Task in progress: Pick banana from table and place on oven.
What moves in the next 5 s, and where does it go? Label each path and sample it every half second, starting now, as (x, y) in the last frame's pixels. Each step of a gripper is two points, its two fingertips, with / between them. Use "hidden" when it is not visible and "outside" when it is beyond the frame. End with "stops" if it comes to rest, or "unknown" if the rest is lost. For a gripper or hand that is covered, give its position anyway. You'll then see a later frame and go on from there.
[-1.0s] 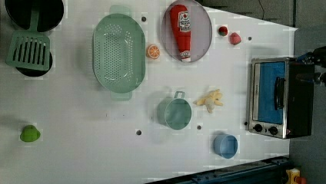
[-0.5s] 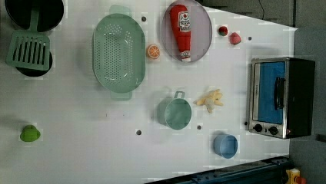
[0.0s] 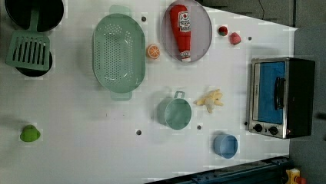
peeled toy banana: (210, 100) (210, 100) (210, 100) (210, 100) (210, 100) (211, 100) (230, 90) (282, 98) (314, 99) (323, 105) (318, 106)
black robot gripper: (317, 116)/(324, 132) (249, 100)/(274, 120) (224, 90)/(236, 107) (215, 88)/(225, 103) (204, 95)/(214, 105) (206, 99)/(214, 103) (227, 88)/(233, 93) (283, 95)/(288, 101) (316, 95)/(321, 102) (324, 102)/(324, 108) (320, 102)/(323, 109)

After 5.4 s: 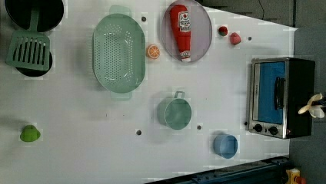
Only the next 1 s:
peeled toy banana: (314, 107) (306, 105) (301, 104)
black robot gripper: (316, 103)/(321, 109) (315, 94)/(324, 110) (314, 89)/(324, 111)

